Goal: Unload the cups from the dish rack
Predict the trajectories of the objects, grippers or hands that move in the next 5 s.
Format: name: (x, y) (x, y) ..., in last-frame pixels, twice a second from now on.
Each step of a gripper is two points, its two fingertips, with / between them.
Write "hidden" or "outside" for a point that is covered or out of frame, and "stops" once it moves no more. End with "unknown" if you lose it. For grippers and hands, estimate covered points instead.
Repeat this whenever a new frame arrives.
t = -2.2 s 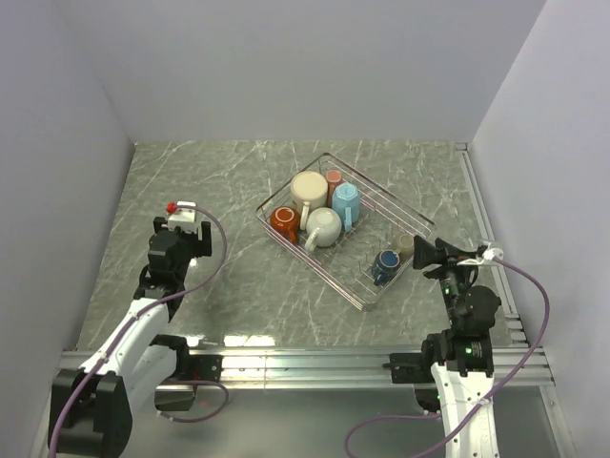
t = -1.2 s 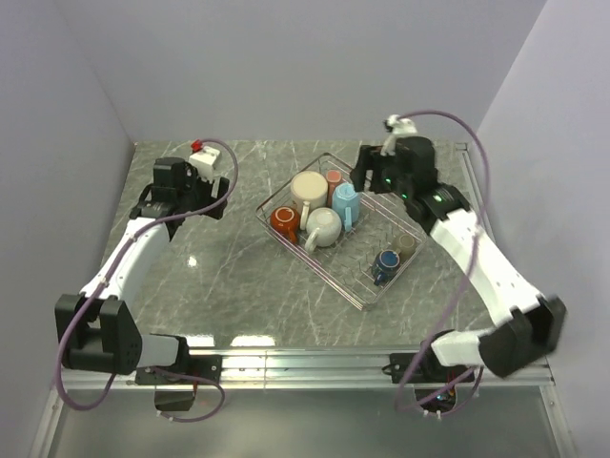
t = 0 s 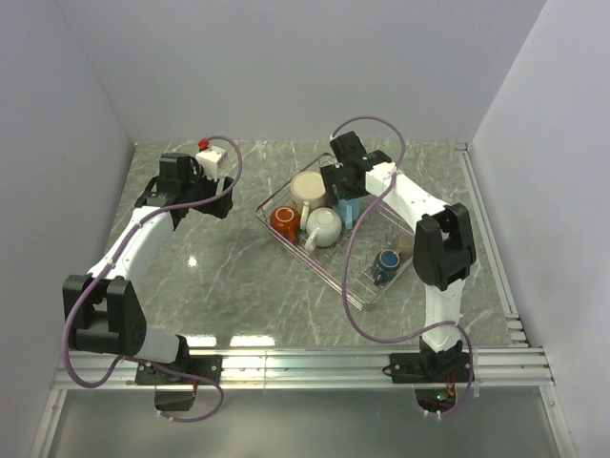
light blue mug: (346, 203) (350, 192) (355, 178) (352, 114) (319, 111) (310, 112) (312, 107) (306, 112) (300, 115) (295, 115) (266, 129)
robot's left gripper: (207, 194)/(232, 205) (208, 194)/(232, 205) (207, 187)/(231, 197) (235, 144)/(252, 155) (271, 140)/(279, 153) (278, 134)/(284, 147) (276, 131)/(281, 145) (261, 106)/(267, 129) (275, 103)/(281, 117) (284, 115)/(285, 116) (258, 121)/(258, 122)
robot's right gripper: (335, 203)/(361, 195) (338, 200)/(364, 192) (345, 169)/(375, 164) (349, 116)/(374, 117) (321, 114)/(338, 110) (310, 116)/(321, 113) (320, 107)/(327, 105) (314, 111)/(322, 109) (305, 114)/(314, 112) (301, 115)/(306, 113) (290, 131)/(307, 134)

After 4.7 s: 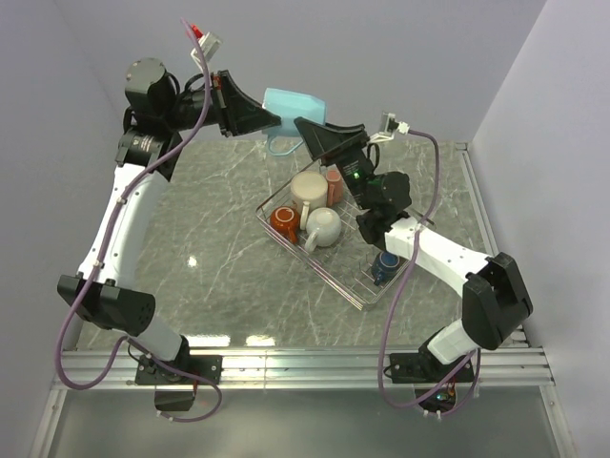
light blue mug: (293, 115) (243, 141) (221, 168) (218, 195) stops
cream floral mug with green interior: (309, 194) (309, 194) (309, 194) (309, 194) (309, 194) (309, 194) (309, 194) hidden (309, 194) (310, 192) (313, 182)
robot's left gripper: (278, 117)/(278, 117) (240, 138)/(241, 138) (216, 178)/(217, 178) (226, 199)/(227, 200) (226, 193)/(233, 199) (224, 176)/(239, 188) (218, 159)/(237, 170) (219, 164)/(237, 175) stops
robot's right gripper: (297, 118)/(304, 117) (292, 135)/(312, 139) (296, 157)/(323, 155) (313, 168)/(344, 161) (316, 187)/(347, 181) (310, 179)/(339, 179) (297, 198)/(322, 202) (296, 204)/(316, 206) (301, 206)/(315, 207) (306, 207)/(312, 208) (311, 201)/(317, 202)

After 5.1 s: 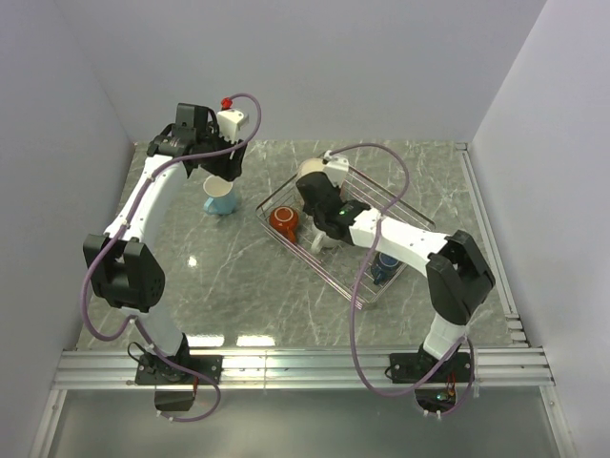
cream floral mug with green interior: (314, 179) (322, 159) (324, 119) (310, 115) (293, 118) (285, 119) (240, 147) (216, 213) (211, 245) stops
robot's left gripper: (223, 162)/(241, 173) (236, 153)/(251, 163) (257, 125)/(265, 145) (265, 126)/(274, 146) (281, 124)/(285, 134) (283, 129)/(284, 130) (240, 150)/(242, 151) (220, 241)/(222, 242) (218, 258)/(220, 260) (214, 247)/(225, 262) (213, 207)/(231, 225)
robot's right gripper: (312, 196)/(318, 198) (323, 175)/(329, 177) (330, 140)/(333, 142) (323, 138)/(324, 140) (305, 143)/(306, 144) (298, 141)/(303, 146) (299, 159)/(319, 168) (304, 171)/(329, 178) (307, 173)/(333, 179) (312, 178)/(340, 184) (310, 206)/(340, 219)

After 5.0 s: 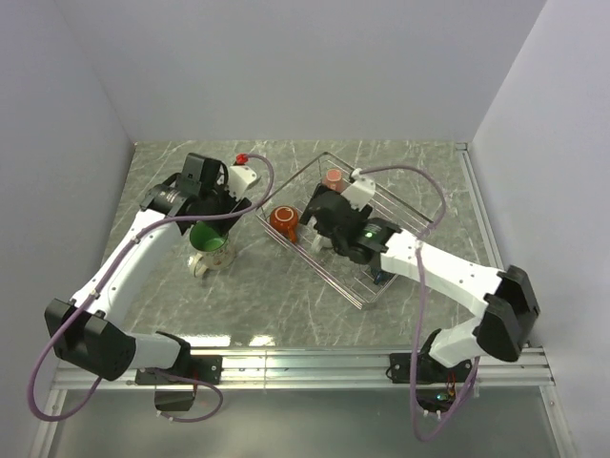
round white speckled mug: (328, 229) hidden hidden hidden (328, 229) (328, 222) (332, 191) (330, 172) (319, 171) (304, 166) (293, 152)
robot's left gripper: (213, 206)/(231, 223) (213, 200)/(232, 217) (216, 201)/(234, 217) (215, 198)/(234, 214) (216, 197)/(234, 213) (217, 196)/(235, 213) (220, 195)/(238, 211) (253, 160)/(267, 183) (276, 153)/(279, 181) (289, 165)/(285, 190) (288, 173)/(287, 176)
robot's right gripper: (308, 209)/(338, 222) (302, 223)/(326, 241) (312, 227)/(331, 240) (313, 234)/(319, 237) (318, 233)/(326, 237) (322, 234)/(326, 236) (320, 213)/(325, 214) (328, 187)/(331, 185) (319, 205)/(320, 200) (305, 200)/(306, 195) (287, 186)/(288, 181)

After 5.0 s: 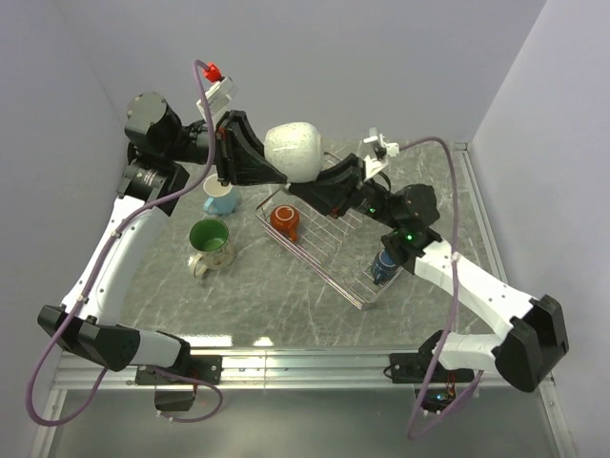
round white speckled mug: (294, 153) (287, 145) (256, 149) (195, 176) (209, 261) (214, 291) (213, 298) stops
robot's left gripper: (288, 172)/(287, 176) (286, 161)/(286, 163) (269, 155)/(271, 156) (206, 177)/(209, 178) (219, 272)/(220, 275) (223, 306)/(224, 308) (222, 313)/(223, 315) (220, 282)/(229, 310) (218, 215)/(244, 239) (203, 184)/(235, 198) (207, 184)/(238, 198)
robot's right gripper: (289, 186)/(290, 181) (276, 179)/(276, 175) (265, 187)/(279, 174) (275, 197)/(296, 186) (281, 205)/(302, 190) (286, 207)/(308, 193) (289, 207)/(312, 193) (298, 202)/(325, 194) (317, 178)/(344, 183) (322, 187)/(342, 191) (329, 192)/(332, 193)

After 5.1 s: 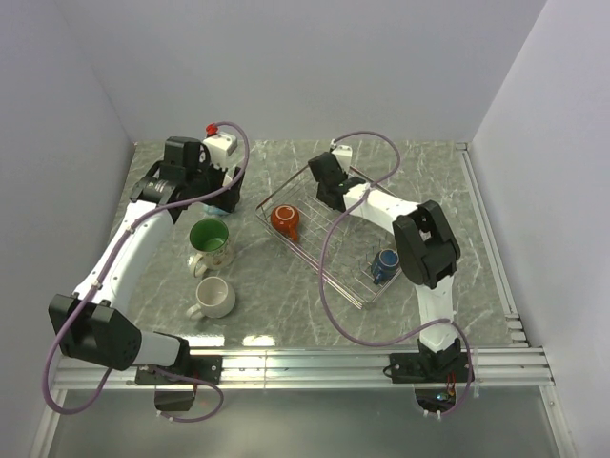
salmon pink mug: hidden (332, 154) (316, 114) (292, 111) (283, 110) (253, 116) (257, 148) (256, 173) (255, 190) stops
robot's left gripper: (208, 184)/(238, 198) (226, 158)/(251, 172) (258, 116)/(271, 127) (274, 117)/(278, 122) (276, 117)/(276, 117) (255, 120)/(255, 120) (261, 151)/(262, 152) (263, 178)/(264, 178) (263, 195)/(263, 196) (260, 188)/(268, 197) (261, 180)/(270, 190)
robot's right gripper: (329, 192)/(332, 193) (331, 165)/(335, 166) (315, 129)/(317, 129) (291, 127)/(293, 127) (281, 129)/(282, 129) (276, 149)/(294, 151) (280, 162)/(301, 162) (285, 166)/(307, 164) (296, 158)/(319, 156) stops

